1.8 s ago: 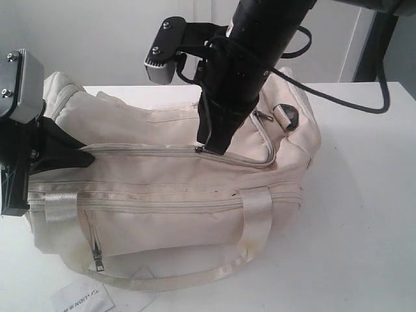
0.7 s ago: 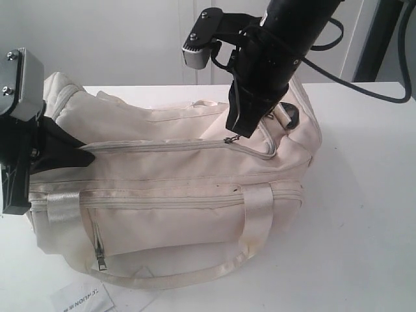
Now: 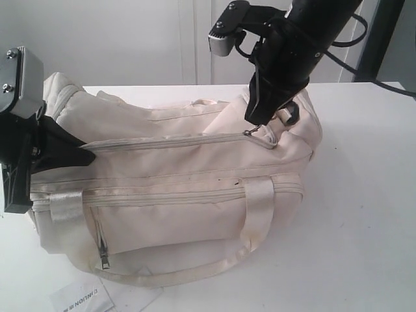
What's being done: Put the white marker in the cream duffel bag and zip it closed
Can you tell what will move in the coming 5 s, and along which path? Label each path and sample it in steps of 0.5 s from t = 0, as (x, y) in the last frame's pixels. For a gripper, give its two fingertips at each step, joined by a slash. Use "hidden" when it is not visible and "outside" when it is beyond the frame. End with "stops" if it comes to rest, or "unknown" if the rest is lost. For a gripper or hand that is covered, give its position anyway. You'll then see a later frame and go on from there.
left gripper: (94, 157)/(88, 146) (93, 155)/(87, 145) (95, 159)/(89, 140) (109, 160)/(101, 124) (163, 127)/(149, 90) (212, 143)/(196, 109) (244, 155)/(228, 125) (243, 159)/(230, 135) (236, 152)/(234, 145) (236, 149)/(233, 142) (234, 148)/(232, 141)
right gripper: (259, 125)/(250, 120) (269, 127)/(261, 121) (274, 133)/(267, 127) (272, 142)/(264, 136) (269, 137)/(261, 131) (268, 136)/(261, 130) (268, 136)/(260, 129) (268, 135)/(260, 128) (268, 135)/(261, 128) (268, 131)/(260, 123) (270, 123)/(262, 113)

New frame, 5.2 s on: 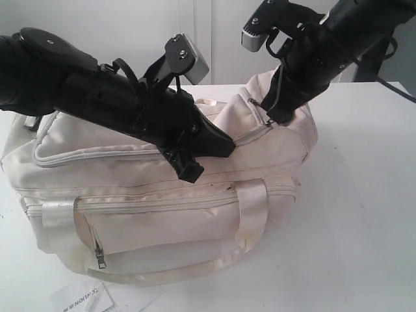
left gripper: (234, 148)/(232, 141) (234, 147)/(232, 140) (233, 146)/(231, 139) (233, 146)/(231, 139) (232, 145)/(230, 138) (235, 150)/(221, 126) (210, 142)/(191, 115) outside outside outside outside
right gripper: (272, 121)/(264, 108) (266, 112)/(259, 95) (257, 97)/(251, 84) (244, 96)/(240, 87) (240, 98)/(234, 89) (241, 89)/(241, 73) (261, 88)/(245, 77) outside outside outside outside

